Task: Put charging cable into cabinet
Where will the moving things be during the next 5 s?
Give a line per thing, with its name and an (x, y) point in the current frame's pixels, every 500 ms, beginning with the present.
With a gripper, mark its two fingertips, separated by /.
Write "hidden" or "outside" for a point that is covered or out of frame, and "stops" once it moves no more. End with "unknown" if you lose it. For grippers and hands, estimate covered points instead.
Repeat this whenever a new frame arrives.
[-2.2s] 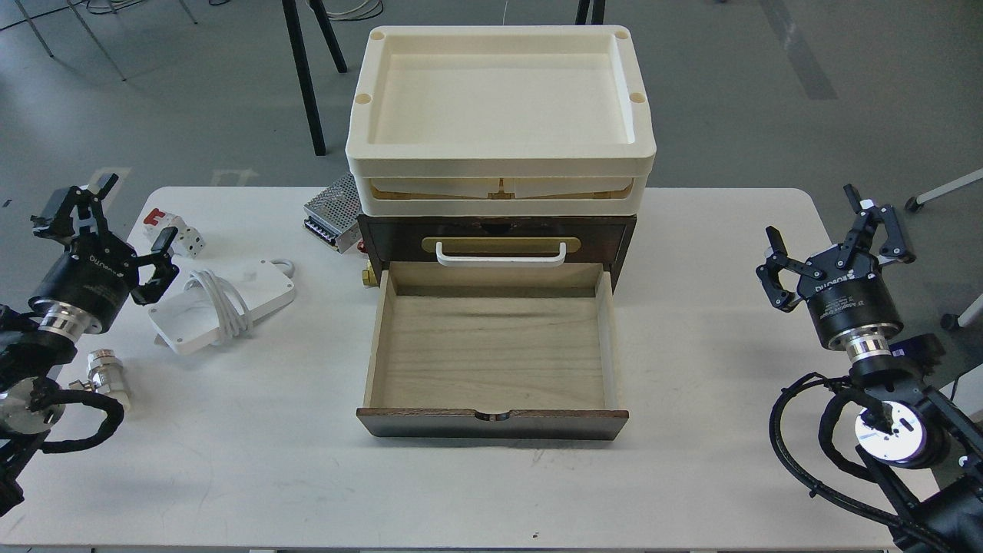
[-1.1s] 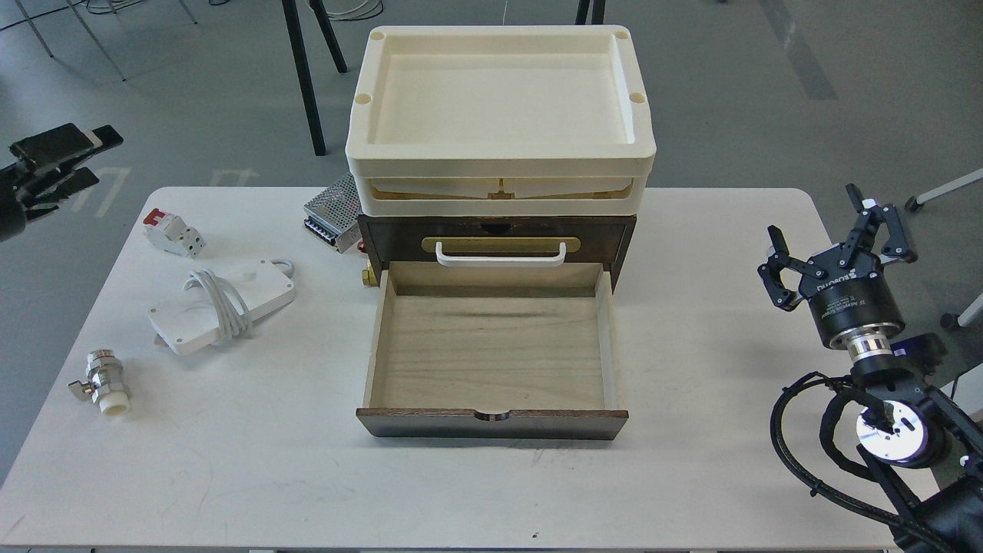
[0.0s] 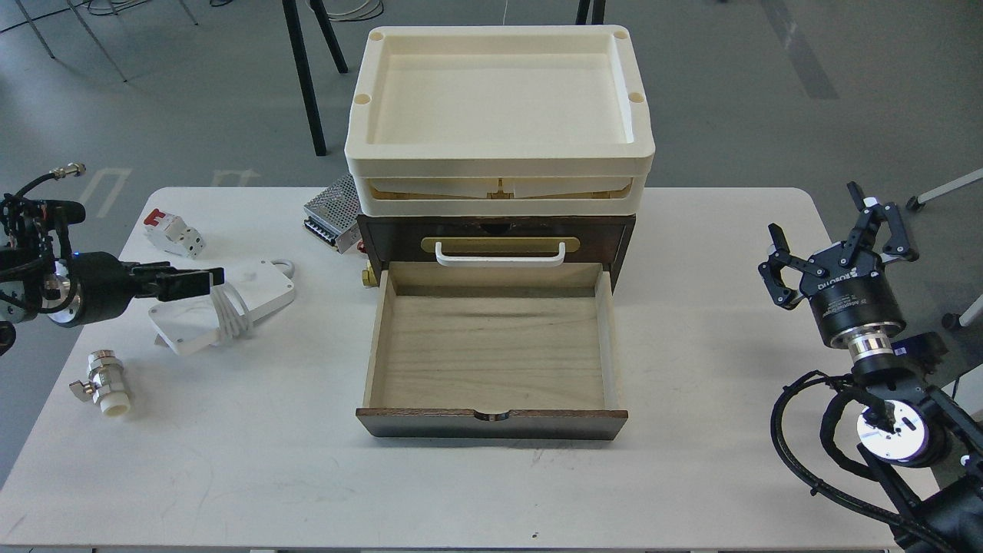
white power strip with coiled cable: (224, 306) (224, 306) (224, 306) (204, 289) (128, 239) (49, 201) hidden hidden (476, 140) (513, 252) (501, 290)
robot's left gripper: (213, 281)/(161, 278) (234, 292)/(183, 292) (242, 299)/(206, 300) (221, 308)/(220, 308) (148, 273)/(147, 273) outside outside outside (479, 166)/(478, 165) (490, 279)/(489, 278) (489, 315)/(488, 314)

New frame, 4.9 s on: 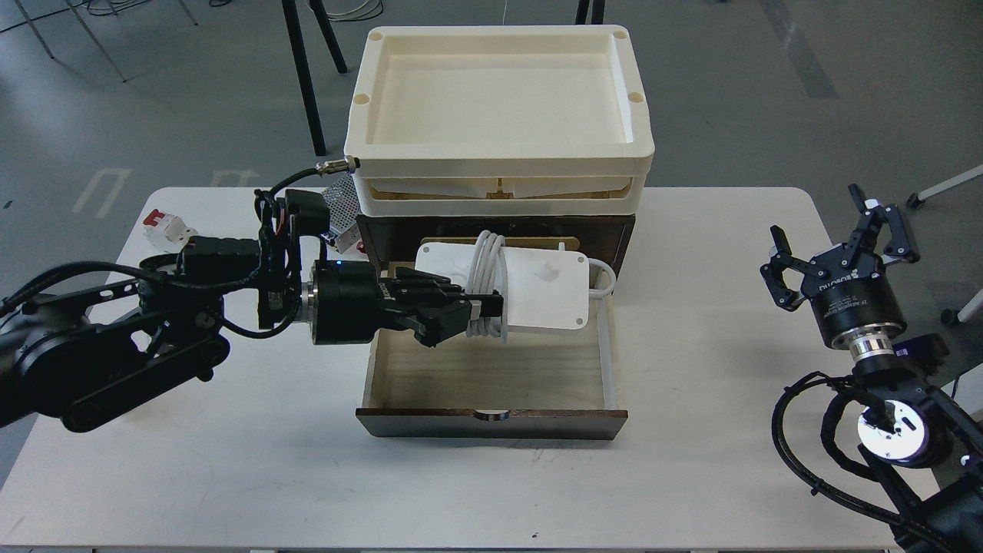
white power strip with coiled cable: (505, 286) (494, 314) (512, 345) (518, 341) (521, 355) stops
robot's left gripper: (491, 310)/(490, 309) (483, 334)/(482, 333) (508, 365)/(507, 364) (513, 361)/(502, 355) (517, 363)/(488, 348) (499, 355)/(471, 337) (372, 269)/(345, 269) (223, 191)/(228, 238) (130, 159)/(180, 213) (105, 210)/(158, 259) (115, 194)/(169, 243)

